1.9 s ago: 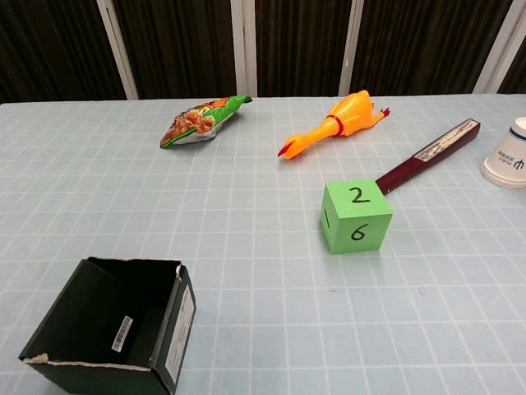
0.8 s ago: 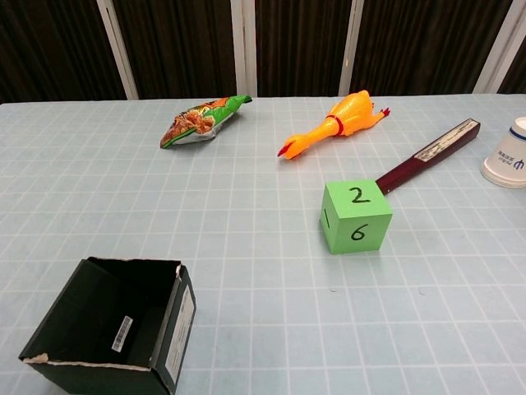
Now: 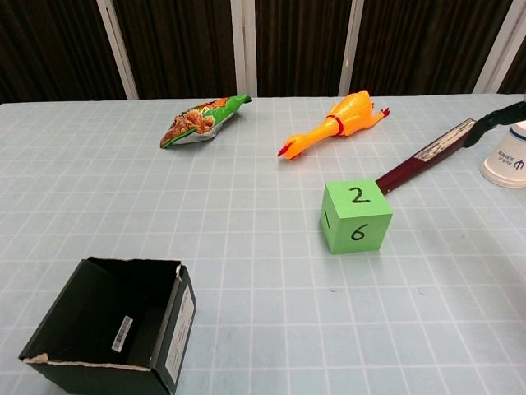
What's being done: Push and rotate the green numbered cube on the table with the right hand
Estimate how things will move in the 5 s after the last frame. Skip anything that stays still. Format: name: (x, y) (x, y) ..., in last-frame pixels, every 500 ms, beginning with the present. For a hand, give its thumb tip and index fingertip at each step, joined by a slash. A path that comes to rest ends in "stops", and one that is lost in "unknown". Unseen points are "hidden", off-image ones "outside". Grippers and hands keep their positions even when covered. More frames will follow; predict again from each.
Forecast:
green numbered cube: (354, 216) (354, 216) (354, 216) (354, 216) (353, 215) (347, 213) (333, 211) (323, 209) (313, 205) (299, 200) (288, 198)
right robot hand: (524, 151)/(466, 146) (475, 172)/(424, 167) (456, 185)/(412, 181) (438, 190)/(397, 187) (419, 194)/(379, 191) (404, 191)/(368, 186) (382, 192)/(349, 181) (362, 187)/(333, 175) (338, 183)/(310, 172) (313, 182)/(286, 172) (294, 179)/(270, 171)

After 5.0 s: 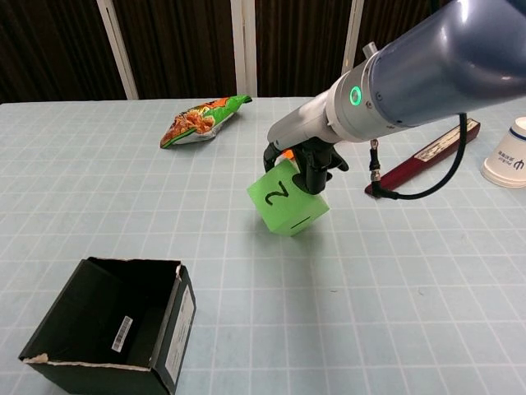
green numbered cube: (288, 198) (290, 196) (303, 196) (303, 196) (303, 196) (303, 196) (303, 196) (303, 195) (302, 194) (297, 186) (295, 180)
right robot hand: (294, 179)/(270, 171) (298, 174)/(273, 167) (313, 148)/(288, 146) (326, 149)/(293, 147) (405, 189)/(362, 183) (403, 211)/(360, 199) (386, 211)/(346, 199) (370, 209)/(332, 198) (364, 210)/(326, 199) (355, 196)/(321, 188) (354, 181)/(323, 173)

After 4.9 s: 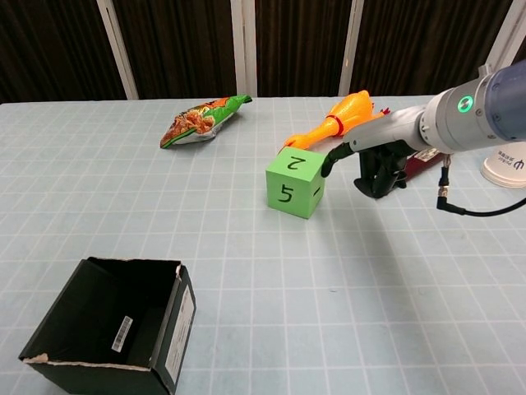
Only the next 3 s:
green numbered cube: (296, 181) (291, 175) (289, 170) (297, 173) stops
right robot hand: (356, 183)/(325, 174) (347, 174)/(318, 166) (345, 163)/(317, 156) (385, 137)/(357, 121) (446, 101)/(417, 63) outside outside

